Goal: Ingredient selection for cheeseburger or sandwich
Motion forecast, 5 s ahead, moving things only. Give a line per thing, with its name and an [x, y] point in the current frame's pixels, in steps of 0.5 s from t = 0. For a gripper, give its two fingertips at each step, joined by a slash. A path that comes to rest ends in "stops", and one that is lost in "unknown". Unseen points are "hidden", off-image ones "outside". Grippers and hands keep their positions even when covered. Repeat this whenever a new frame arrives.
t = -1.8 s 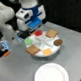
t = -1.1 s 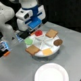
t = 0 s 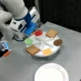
gripper: [28, 36]/[35, 27] [27, 39]/[35, 30] [25, 42]/[32, 33] [24, 45]/[31, 36] [24, 47]/[31, 37] [24, 50]/[30, 40] [25, 52]/[31, 42] [27, 53]/[32, 43] [27, 55]/[32, 45] [28, 54]/[33, 45] [29, 54]/[33, 45]

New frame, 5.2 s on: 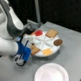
darker bread slice: [33, 50] [33, 49] [33, 49] [32, 49] [32, 49] [33, 48] [38, 50] [43, 59] [46, 64] [48, 68] [50, 71]
gripper: [29, 54]/[33, 45] [31, 51]/[34, 46] [33, 49]/[33, 48] [32, 49]/[33, 48] [32, 50]/[32, 49] [33, 48]/[33, 47] [37, 50]/[37, 49] [43, 59]/[43, 58] [47, 65]/[47, 63] [48, 68]/[48, 67] [50, 71]/[50, 70]

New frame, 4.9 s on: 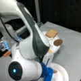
darker bread slice: [49, 70] [52, 72] [53, 74] [53, 74] [55, 76] stops
gripper: [49, 70]/[50, 69] [52, 72]/[52, 71] [53, 74]/[53, 73] [52, 74]/[53, 73] [50, 78]/[53, 70] [49, 80]/[54, 68] [48, 77]/[52, 64] [44, 69]/[50, 56] [41, 54]/[49, 43] [39, 46]/[47, 37] [39, 39]/[47, 32]

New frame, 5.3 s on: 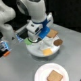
gripper: [39, 39]/[47, 31] [39, 41]/[46, 34] [38, 39]/[45, 33] [38, 42]/[45, 36] [39, 44]/[45, 38] [39, 45]/[46, 39] [39, 45]/[46, 39] [40, 44]/[47, 38] [40, 44]/[46, 38] stops

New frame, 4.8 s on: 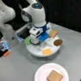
lighter bread slice: [52, 33] [52, 33] [51, 33] [49, 33] [47, 32] hidden hidden [39, 33] [38, 33] [38, 33] [37, 33]
green lettuce leaf: [29, 42] [29, 42] [29, 43] [29, 44] [28, 46] [29, 47] [30, 49] [32, 50] [34, 51] [34, 51] [35, 52]
red tomato slice: hidden hidden hidden hidden [33, 36] [32, 37] [31, 38] [30, 39] [29, 41] [29, 41] [29, 42]
brown burger patty: [58, 43] [58, 43] [58, 42] [57, 40] [57, 38] [56, 37] [55, 36] [53, 35] [51, 34] [51, 33] [50, 33]
yellow cheese slice: [47, 52] [47, 52] [48, 51] [50, 50] [52, 49] [54, 48] [55, 47] [57, 45] [57, 43] [57, 43] [58, 42]
gripper: [39, 44]/[46, 39] [39, 44]/[46, 39] [40, 45]/[45, 39] [41, 45]/[44, 38] [41, 45]/[43, 38] [42, 45]/[42, 38] [43, 45]/[42, 38] [45, 44]/[41, 39] [46, 45]/[41, 39] [47, 45]/[42, 40] [48, 45]/[42, 40]

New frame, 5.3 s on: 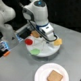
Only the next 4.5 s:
gripper: [47, 43]/[41, 38] [45, 42]/[40, 36] [38, 43]/[39, 36] [34, 44]/[39, 37] [30, 47]/[36, 38] [27, 49]/[35, 40] [28, 53]/[35, 44] [28, 55]/[35, 46] [30, 56]/[35, 47] [31, 56]/[35, 47]

